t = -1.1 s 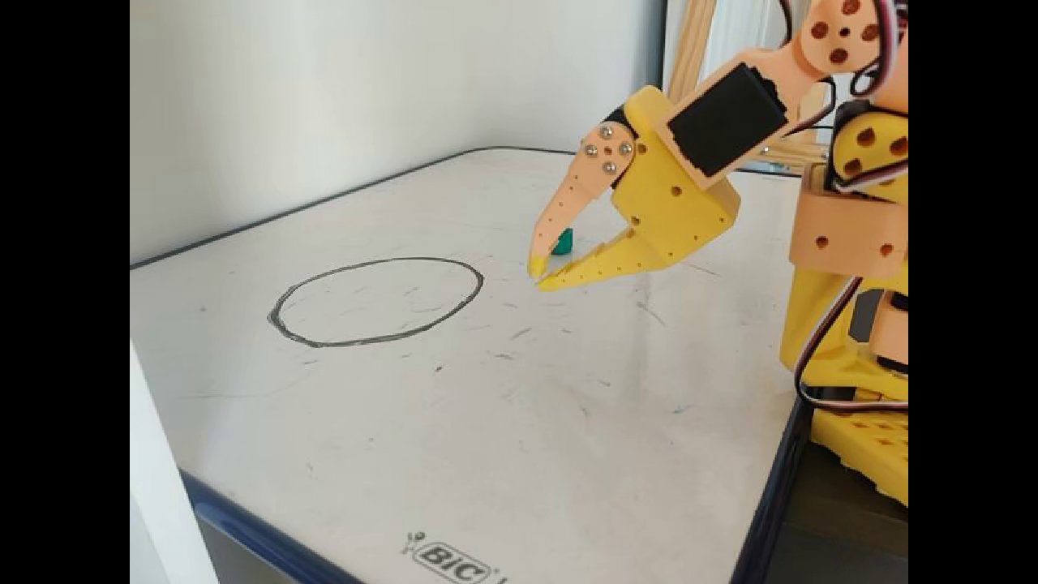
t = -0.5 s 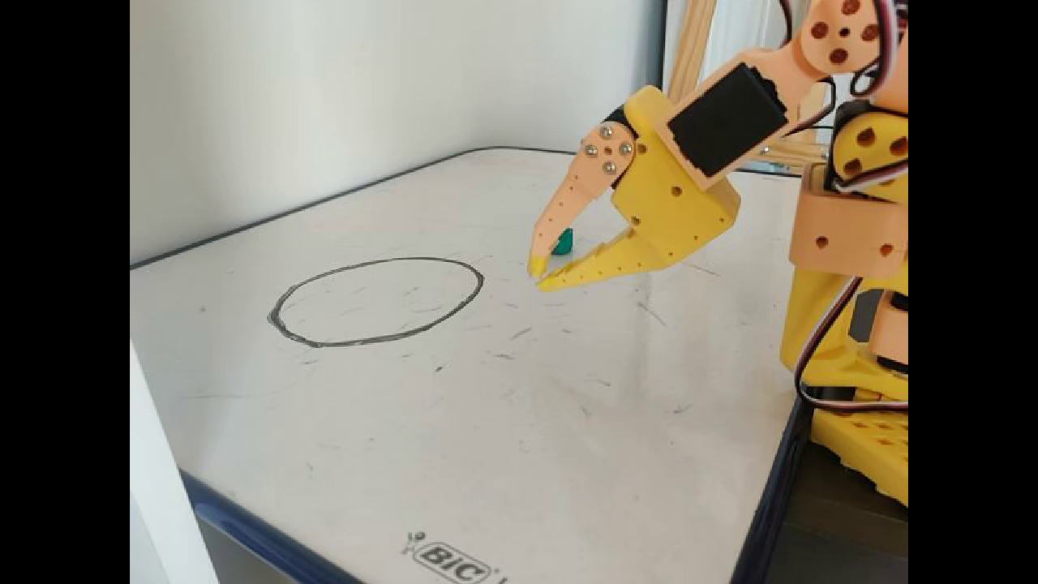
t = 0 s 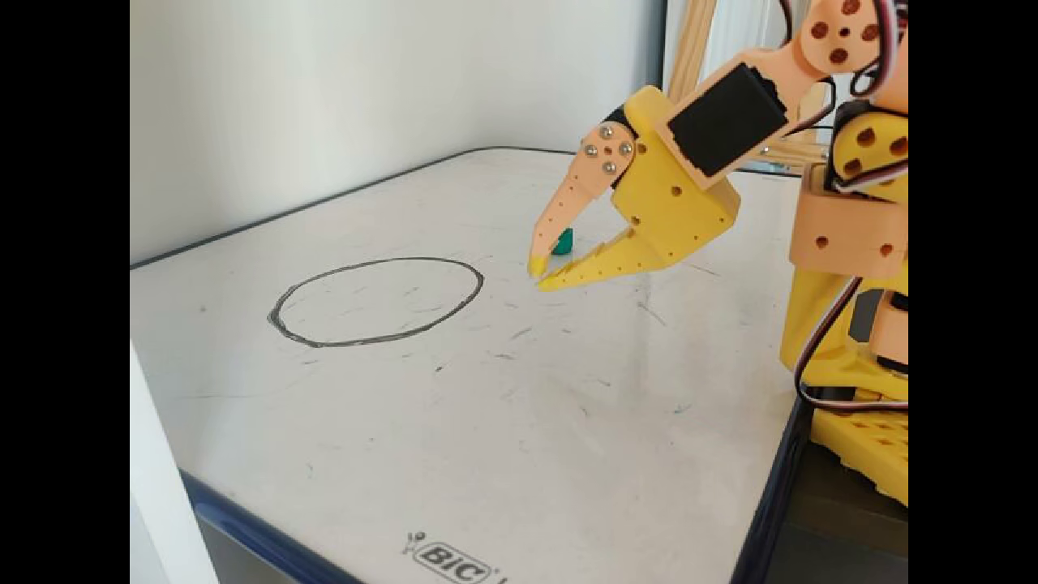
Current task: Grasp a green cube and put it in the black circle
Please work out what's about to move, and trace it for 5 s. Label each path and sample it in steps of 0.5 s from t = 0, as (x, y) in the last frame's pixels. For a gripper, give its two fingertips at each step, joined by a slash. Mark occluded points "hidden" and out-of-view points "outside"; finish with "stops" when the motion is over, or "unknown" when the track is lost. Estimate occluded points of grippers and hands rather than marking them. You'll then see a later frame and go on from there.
gripper: (546, 288)/(545, 288) (546, 288)/(545, 288) (546, 288)/(545, 288) (547, 287)/(547, 287) (547, 287)/(547, 287) (563, 193)/(563, 193) (522, 93)/(507, 85) (561, 173)/(531, 167) (586, 213)/(555, 209) (579, 237)/(547, 233) (572, 243)/(545, 240)

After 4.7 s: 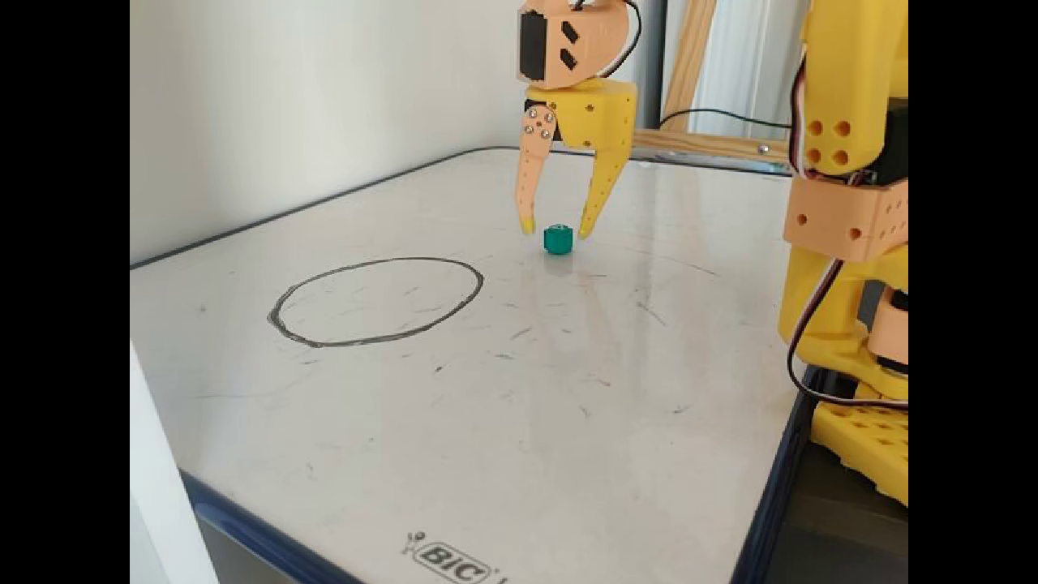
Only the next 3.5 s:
green cube: (558, 240) (561, 225) (542, 200) (448, 193) (393, 234) (381, 260) (379, 270) (378, 281)
gripper: (575, 239)/(544, 235) (573, 245)/(559, 243) (555, 198)/(543, 196) (468, 195)/(453, 192) (399, 249)/(384, 245) (388, 278)/(374, 275) (390, 281)/(376, 278) (392, 286)/(376, 283)

